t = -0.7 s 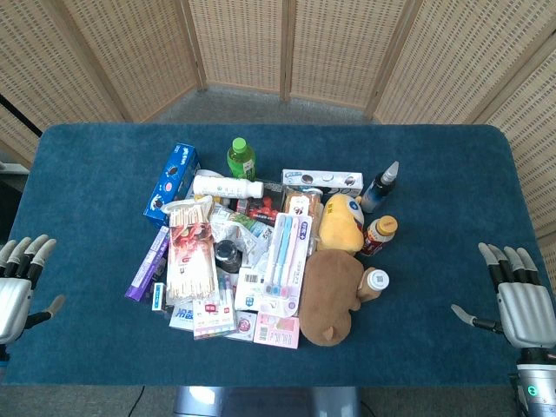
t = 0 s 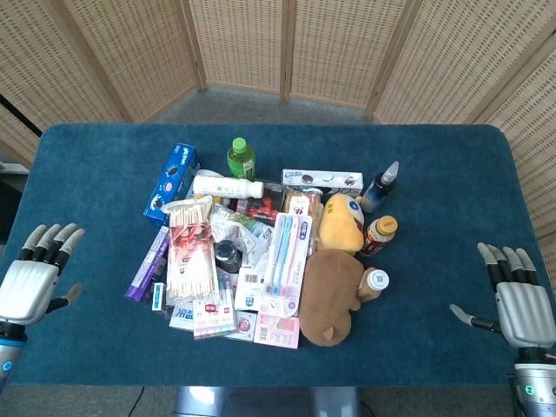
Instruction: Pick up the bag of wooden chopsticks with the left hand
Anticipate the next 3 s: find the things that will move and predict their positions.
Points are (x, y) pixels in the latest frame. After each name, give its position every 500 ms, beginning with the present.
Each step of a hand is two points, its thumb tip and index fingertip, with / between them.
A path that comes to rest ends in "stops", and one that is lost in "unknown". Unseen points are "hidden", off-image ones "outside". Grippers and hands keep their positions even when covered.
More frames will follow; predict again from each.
bag of wooden chopsticks: (190, 250) (190, 250) (192, 251) (194, 251) (183, 244) (166, 233) (129, 224)
left robot hand: (79, 285)/(83, 231) (124, 262)/(144, 217) (170, 255)/(195, 218) (191, 251)/(213, 225) (180, 243)/(198, 221) (156, 234)/(169, 208) (117, 228)/(127, 194)
right robot hand: (451, 306)/(480, 244) (466, 311)/(501, 248) (480, 315)/(522, 253) (485, 316)/(530, 254) (480, 314)/(525, 251) (470, 311)/(513, 248) (467, 315)/(507, 253)

